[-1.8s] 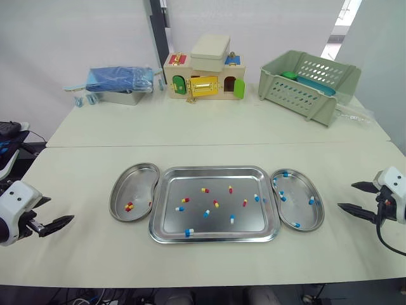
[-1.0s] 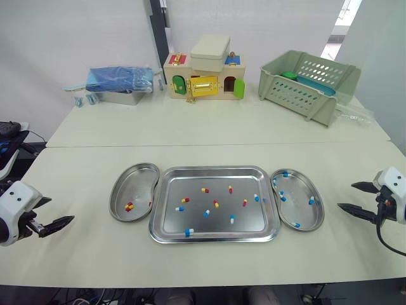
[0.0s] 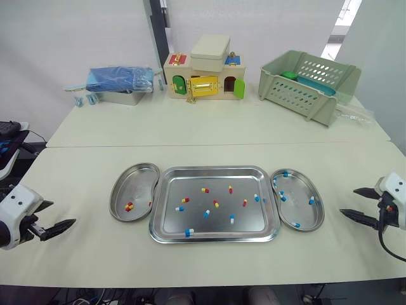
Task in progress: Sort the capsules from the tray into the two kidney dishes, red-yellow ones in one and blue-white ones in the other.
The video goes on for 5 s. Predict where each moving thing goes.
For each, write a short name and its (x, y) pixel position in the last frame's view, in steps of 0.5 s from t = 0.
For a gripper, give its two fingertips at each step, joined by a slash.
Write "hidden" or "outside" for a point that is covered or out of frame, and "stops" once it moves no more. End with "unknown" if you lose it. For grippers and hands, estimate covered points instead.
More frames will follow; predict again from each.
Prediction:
left gripper: (54, 203)/(77, 220) (69, 199)/(88, 217) (98, 221)/(122, 243) (123, 238)/(149, 264) (123, 236)/(150, 261) (121, 234)/(149, 257) (121, 237)/(149, 260) (119, 239)/(147, 262) (118, 241)/(147, 264) (124, 243)/(150, 269) (139, 244)/(158, 279)
right gripper: (353, 191)/(339, 210) (355, 193)/(341, 211) (358, 183)/(348, 205) (335, 174)/(329, 199) (216, 173)/(213, 205) (180, 197)/(177, 210) (182, 203)/(181, 214) (178, 205)/(177, 213) (176, 208)/(175, 212) (198, 207)/(197, 211) (253, 203)/(251, 207)

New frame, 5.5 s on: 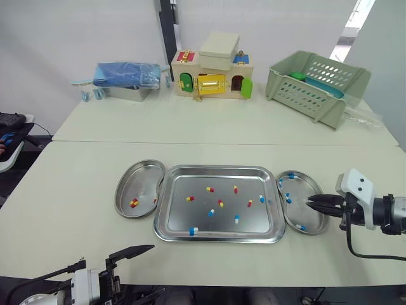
red-yellow capsule: (190, 198) (192, 198) (191, 198) (190, 199) (189, 199) (190, 199) (190, 199) (191, 199) (169, 192) (152, 191) (147, 195)
left gripper: (155, 246)/(166, 288) (135, 231)/(151, 264) (135, 211)/(150, 241) (141, 190)/(152, 220) (150, 175)/(157, 203) (172, 186)/(176, 205) (185, 192)/(187, 204) (189, 195)/(190, 201) (168, 191)/(169, 194) (146, 186)/(150, 194) (134, 185)/(143, 200)
right gripper: (308, 198)/(305, 203) (321, 191)/(313, 213) (322, 207)/(313, 236) (319, 228)/(311, 261) (315, 244)/(308, 280) (309, 241)/(300, 276) (306, 239)/(296, 272) (307, 239)/(295, 271) (303, 242)/(293, 277) (299, 241)/(291, 279) (296, 237)/(289, 275)

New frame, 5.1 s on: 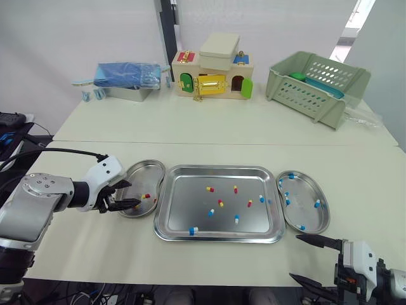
blue-white capsule: (193, 230) (193, 230) (192, 230) (193, 230) (193, 230) (192, 230) (191, 231) (191, 230) (191, 229) (190, 227) (222, 214)
left gripper: (132, 184)/(141, 201) (90, 194)/(104, 215) (93, 210)/(107, 237) (118, 227)/(137, 259) (135, 239)/(155, 275) (141, 241)/(159, 279) (139, 240)/(159, 275) (139, 240)/(159, 275) (139, 239)/(159, 274) (140, 238)/(160, 273) (153, 241)/(167, 283)
right gripper: (296, 236)/(289, 274) (338, 214)/(329, 242) (352, 203)/(346, 229) (295, 176)/(301, 213) (211, 183)/(209, 213) (189, 199)/(188, 217) (187, 216)/(187, 229) (189, 222)/(188, 232) (190, 227)/(189, 232) (190, 225)/(190, 229) (222, 211)/(222, 216)

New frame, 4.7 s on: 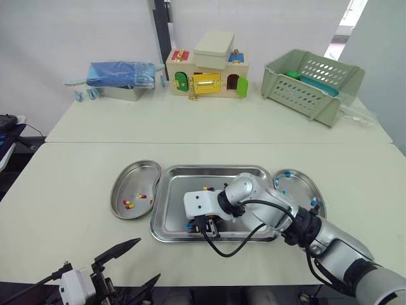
blue-white capsule: (190, 226) (244, 206) (263, 207) (283, 207) (293, 207) (289, 205) (289, 205) (293, 207) (293, 207) hidden hidden
left gripper: (141, 238)/(160, 273) (160, 243)/(171, 289) (147, 238)/(159, 280) (134, 234)/(147, 271) (97, 216)/(114, 245) (71, 201)/(90, 225) (111, 222)/(124, 253) (135, 239)/(150, 274) (150, 240)/(167, 276) stops
right gripper: (190, 224)/(190, 228) (243, 203)/(243, 208) (278, 201)/(275, 215) (313, 199)/(306, 221) (343, 206)/(335, 232) (347, 209)/(341, 238) (306, 191)/(305, 225) (248, 185)/(254, 219) (205, 192)/(212, 223) (206, 201)/(209, 218) (208, 207)/(211, 222)

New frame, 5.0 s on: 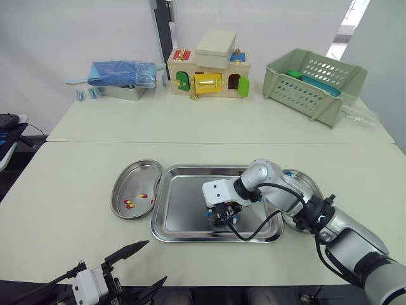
blue-white capsule: (209, 213) (209, 213) (237, 209) (284, 204) (309, 211) (295, 215) (289, 213) stops
left gripper: (149, 241)/(167, 276) (149, 240)/(167, 275) (156, 243)/(171, 280) (167, 246)/(178, 289) (166, 242)/(177, 285) (141, 226)/(157, 260) (70, 205)/(93, 226) (70, 205)/(90, 226) (136, 171)/(147, 198) (184, 173)/(189, 196) (206, 176)/(207, 194)
right gripper: (208, 207)/(211, 222) (208, 209)/(210, 218) (236, 207)/(238, 213) (283, 202)/(284, 207) (313, 208)/(311, 215) (331, 201)/(324, 223) (361, 217)/(353, 243) (358, 217)/(350, 243) (327, 228)/(320, 259) (314, 240)/(300, 269) (307, 241)/(290, 269)

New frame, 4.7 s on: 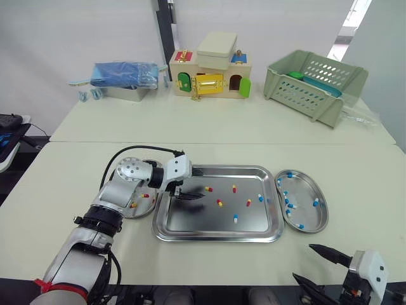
red-yellow capsule: (209, 189) (210, 189) (211, 189) (210, 188) (171, 184) (140, 183) (131, 186) (128, 187) (128, 187) (128, 187) hidden
left gripper: (204, 173)/(206, 195) (207, 178)/(208, 194) (211, 184)/(211, 192) (211, 186)/(211, 191) (171, 182)/(172, 186) (140, 179)/(145, 187) (132, 176)/(144, 192) (98, 187)/(116, 204) (55, 205)/(79, 218) (68, 205)/(89, 220) (139, 193)/(150, 215)
right gripper: (308, 245)/(292, 273) (305, 239)/(288, 267) (302, 234)/(284, 260) (301, 232)/(283, 257) (294, 230)/(279, 262) (293, 227)/(281, 262) (300, 225)/(287, 257) (326, 222)/(313, 247) (358, 218)/(344, 236) (353, 219)/(340, 239) (326, 229)/(312, 254)

